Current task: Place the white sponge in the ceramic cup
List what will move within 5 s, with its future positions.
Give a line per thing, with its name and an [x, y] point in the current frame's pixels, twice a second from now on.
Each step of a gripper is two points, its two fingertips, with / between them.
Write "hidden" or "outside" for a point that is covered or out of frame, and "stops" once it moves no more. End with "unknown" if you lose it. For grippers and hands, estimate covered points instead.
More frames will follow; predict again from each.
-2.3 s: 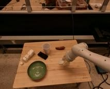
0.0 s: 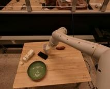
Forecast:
white sponge: [49, 47] [48, 47] [37, 46] [34, 46] [36, 44] [38, 41] [40, 40] [42, 40] [44, 41] [43, 42] [43, 42]
robot's right gripper: [49, 46]/[49, 46] [48, 45]/[48, 44] [39, 43]/[39, 43] [34, 45]/[34, 44] [38, 43]/[38, 42] [39, 39]/[39, 38] [43, 38]/[43, 37] [44, 39]/[44, 38] [45, 39]/[45, 39] [44, 41]/[44, 40] [44, 41]/[44, 40]

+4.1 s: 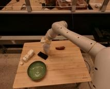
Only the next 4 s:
white sponge: [44, 41] [43, 42] [43, 42] [43, 43] [43, 43] [43, 43] [43, 43] [43, 43] [44, 46]
robot's right gripper: [45, 40]/[45, 39] [44, 41]/[44, 40] [44, 41]/[44, 40] [44, 42]/[44, 41] [44, 43]/[44, 41] [44, 44]/[44, 40] [44, 45]/[44, 39] stops

